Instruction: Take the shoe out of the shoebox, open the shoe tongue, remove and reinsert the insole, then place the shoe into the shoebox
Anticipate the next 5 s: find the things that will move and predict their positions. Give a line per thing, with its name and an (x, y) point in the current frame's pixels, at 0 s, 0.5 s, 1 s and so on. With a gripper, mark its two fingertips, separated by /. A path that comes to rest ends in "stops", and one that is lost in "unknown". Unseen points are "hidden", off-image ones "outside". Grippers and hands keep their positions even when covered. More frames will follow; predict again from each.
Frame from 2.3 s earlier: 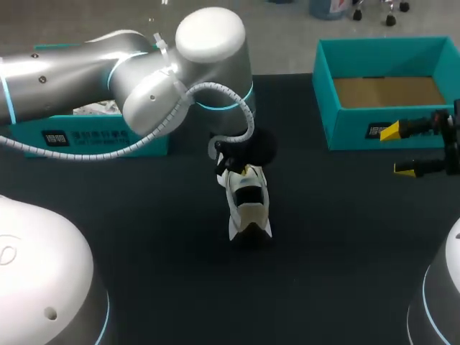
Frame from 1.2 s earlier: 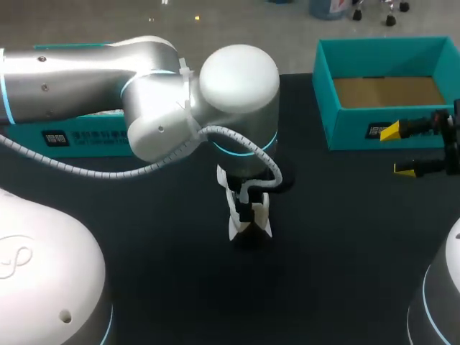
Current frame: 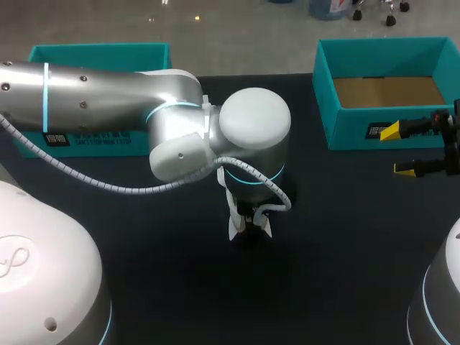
beige and white sneaker: (244, 192) (243, 187) (240, 171) (234, 147) (232, 130) (228, 118) (207, 105) (164, 85) (119, 70) (84, 63) (60, 57)
left gripper: (250, 234)/(248, 208) (250, 229)/(249, 217) (249, 221)/(249, 211) (241, 202)/(240, 191) (239, 187)/(238, 176) (232, 175)/(232, 164) (206, 162)/(206, 151) (157, 139)/(159, 128) (107, 119)/(110, 110) (70, 108)/(73, 99) (47, 98)/(51, 90)

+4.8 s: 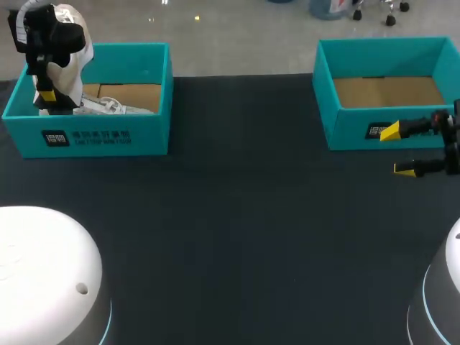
beige and white sneaker: (63, 60) (56, 52) (48, 44) (46, 41) (50, 40) (62, 41) (74, 50) (75, 55) (73, 53) (76, 54) (88, 62)
left gripper: (50, 101)/(54, 93) (42, 93)/(46, 86) (37, 83)/(41, 75) (34, 79)/(38, 71) (26, 74)/(32, 67) (14, 65)/(22, 61) (9, 62)/(19, 59) (7, 62)/(17, 59) (6, 57)/(16, 54) (11, 56)/(21, 54) (27, 66)/(36, 64)

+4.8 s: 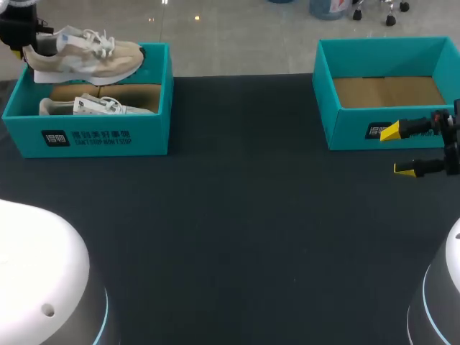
beige and white sneaker: (83, 57) (95, 69) (103, 79) (105, 86) stops
left gripper: (21, 60)/(30, 58) (35, 74)/(45, 72) (46, 84)/(55, 82) (47, 90)/(59, 87) (42, 87)/(67, 87) (38, 76)/(75, 78) (30, 68)/(69, 70) (24, 73)/(63, 78) (28, 88)/(56, 92) (32, 104)/(50, 107) (33, 113)/(52, 115)

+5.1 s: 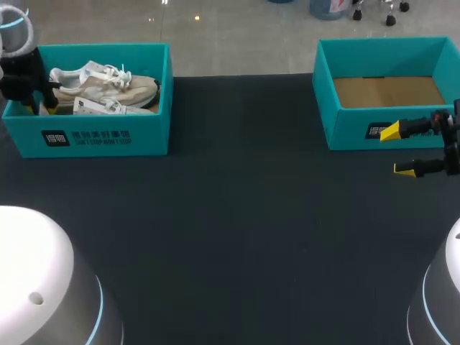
white sneaker with black logo: (98, 120) (98, 120) (93, 112) (87, 96) (76, 75) (72, 63) (74, 62) (88, 66) (112, 72) (156, 87) (199, 101)
left gripper: (34, 114)/(53, 116) (40, 124)/(52, 124) (34, 117)/(44, 116) (25, 101)/(34, 99) (11, 78)/(20, 75) (6, 65)/(14, 63) (7, 64)/(16, 61) (17, 69)/(27, 67) (36, 75)/(46, 73) (77, 89)/(88, 86) (119, 102)/(129, 99)

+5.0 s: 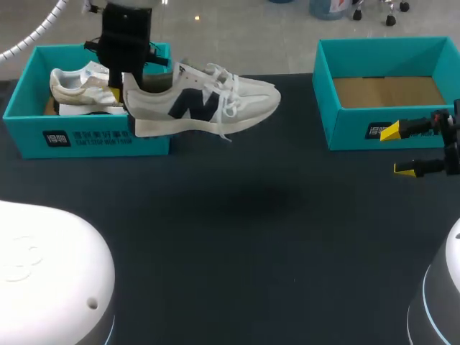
white sneaker with black logo: (199, 101) (217, 110) (225, 118) (232, 129) (237, 154) (238, 185) (237, 204) (239, 211) stops
left gripper: (119, 102)/(129, 99) (135, 111)/(146, 108) (142, 119)/(154, 116) (148, 132)/(160, 129) (158, 156)/(169, 152) (163, 182)/(174, 179) (166, 204)/(176, 201) (169, 214)/(181, 211) (164, 210)/(199, 208) (157, 208)/(196, 198) (149, 206)/(188, 186)

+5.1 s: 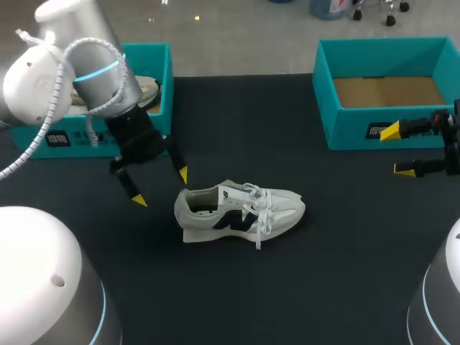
left gripper: (147, 206)/(186, 184) (141, 213)/(171, 183) (135, 217)/(160, 183) (140, 211)/(154, 177) (136, 215)/(143, 181) (137, 216)/(145, 182) (139, 213)/(146, 179) (143, 215)/(147, 182) (148, 218)/(150, 185) (154, 221)/(154, 188) (165, 222)/(166, 190)

